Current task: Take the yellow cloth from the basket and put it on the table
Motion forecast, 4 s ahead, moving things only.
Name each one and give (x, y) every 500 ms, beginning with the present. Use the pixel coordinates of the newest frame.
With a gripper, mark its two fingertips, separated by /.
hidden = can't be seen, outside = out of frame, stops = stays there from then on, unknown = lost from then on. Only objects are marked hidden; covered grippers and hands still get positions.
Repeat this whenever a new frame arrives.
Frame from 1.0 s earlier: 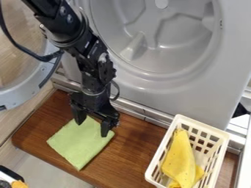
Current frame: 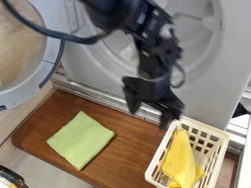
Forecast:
yellow cloth: (182, 162) (182, 162) (182, 162) (182, 163) (182, 166) (171, 142) (133, 128) (133, 143) (127, 148)
black robot gripper: (132, 115)/(163, 129) (162, 139)/(193, 157) (174, 153)/(204, 172) (175, 157)/(196, 169) (178, 160)/(188, 166) (167, 128)/(174, 133) (124, 111)/(132, 115) (123, 128)/(132, 133) (117, 131)/(138, 139)

